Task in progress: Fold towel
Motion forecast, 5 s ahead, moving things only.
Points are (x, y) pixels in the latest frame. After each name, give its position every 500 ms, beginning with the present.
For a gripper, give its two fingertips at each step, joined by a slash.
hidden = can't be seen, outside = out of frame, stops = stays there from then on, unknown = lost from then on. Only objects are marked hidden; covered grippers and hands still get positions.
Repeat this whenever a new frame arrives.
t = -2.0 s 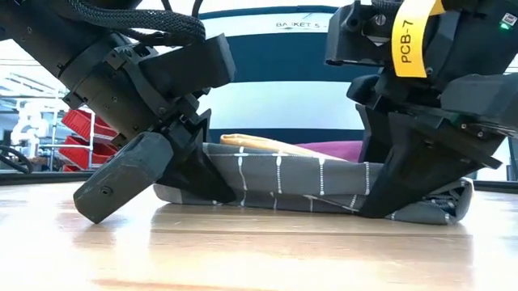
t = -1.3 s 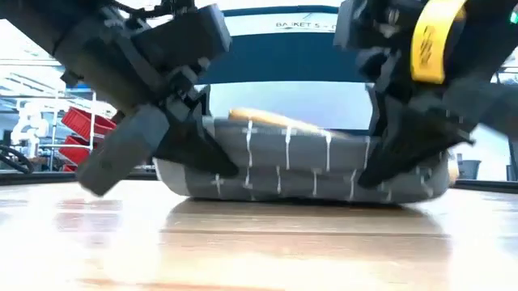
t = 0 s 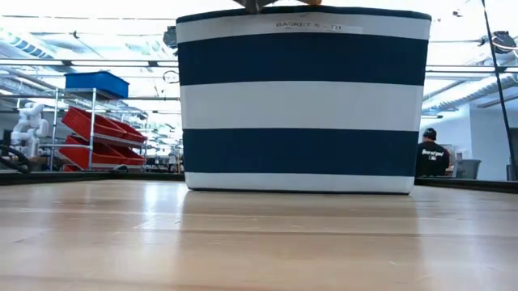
robot's left gripper: outside outside (259, 3)/(260, 5) (254, 39)/(254, 40) (256, 77)/(255, 79) (258, 84)/(257, 86) (258, 85)/(256, 86) (263, 80)/(259, 81) (265, 46)/(259, 46) (269, 21)/(262, 20) outside
robot's right gripper: outside outside outside (301, 42)/(301, 42) (313, 80)/(312, 80) (318, 88)/(316, 88) (335, 88)/(327, 94) (334, 86)/(324, 93) (332, 85)/(322, 91) (323, 74)/(315, 80) outside/(326, 6)

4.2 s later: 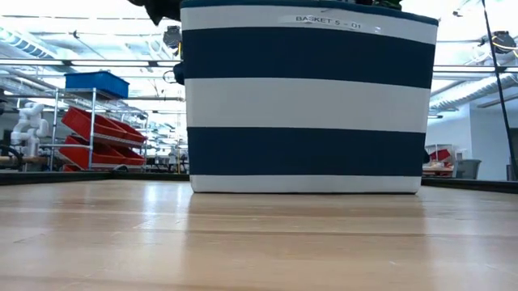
robot's left gripper: (266, 32)/(260, 31) (273, 2)/(268, 1) outside outside outside outside (140, 7)/outside (133, 1)/outside outside (124, 49)/(103, 36) (127, 55)/(107, 44)
robot's right gripper: (331, 84)/(321, 91) (315, 47)/(306, 53) outside outside outside outside outside outside outside outside outside/(473, 23)

